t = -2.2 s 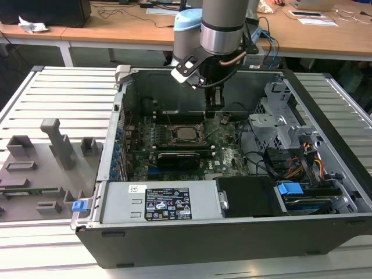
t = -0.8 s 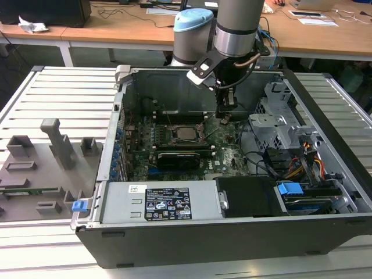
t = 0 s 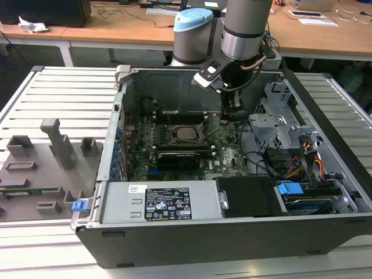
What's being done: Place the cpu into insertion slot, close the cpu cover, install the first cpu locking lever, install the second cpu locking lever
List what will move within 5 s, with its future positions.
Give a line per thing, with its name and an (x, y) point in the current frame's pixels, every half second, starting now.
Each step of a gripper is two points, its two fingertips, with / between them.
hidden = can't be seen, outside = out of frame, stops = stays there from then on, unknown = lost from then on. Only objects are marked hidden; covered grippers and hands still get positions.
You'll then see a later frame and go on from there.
metal cpu cover: (210, 128) (210, 128) (210, 128) (207, 127) (205, 126) (203, 126) (198, 128) (194, 130) (189, 133) stops
gripper: (225, 119)/(225, 119) (225, 121)/(225, 121) (222, 121)/(222, 121) (217, 121)/(217, 121) (215, 121)/(215, 121) (214, 121)/(214, 121) (211, 121)/(211, 121) (207, 121)/(207, 121) (196, 126)/(196, 126) (195, 126)/(195, 126) (193, 127)/(193, 127)

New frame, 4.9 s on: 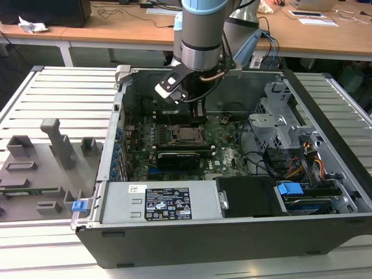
gripper: (194, 127)/(194, 127) (191, 128)/(191, 128) (187, 129)/(187, 129) (186, 131)/(186, 131) (183, 132)/(183, 132) (181, 132)/(181, 131) (180, 133)/(180, 133) (180, 135)/(180, 135) (181, 134)/(181, 134) stops

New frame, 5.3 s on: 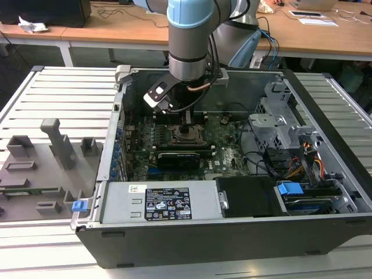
gripper: (185, 133)/(185, 132) (186, 133)/(186, 132) (187, 132)/(187, 132) (187, 132)/(187, 132) (187, 131)/(187, 131) (187, 130)/(187, 130) (187, 129)/(187, 129) (187, 127)/(187, 127) stops

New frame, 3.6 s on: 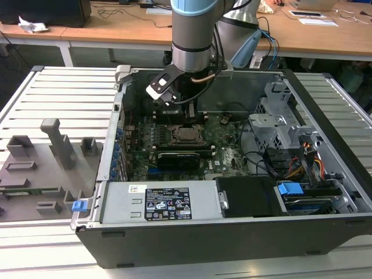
gripper: (187, 127)/(187, 127) (187, 127)/(187, 127) (187, 127)/(187, 127) (187, 125)/(187, 125) (188, 122)/(188, 122) (188, 118)/(188, 118) (189, 113)/(189, 113) stops

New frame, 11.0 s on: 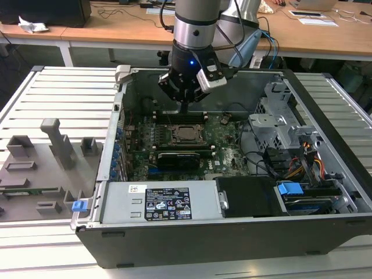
gripper: (184, 113)/(183, 113) (183, 114)/(183, 114) (183, 114)/(183, 114) (181, 115)/(181, 115) (181, 116)/(181, 116) (178, 116)/(178, 116) (177, 116)/(177, 116) (174, 116)/(174, 116) (170, 116)/(170, 116) (168, 117)/(167, 117) (165, 117)/(164, 117)

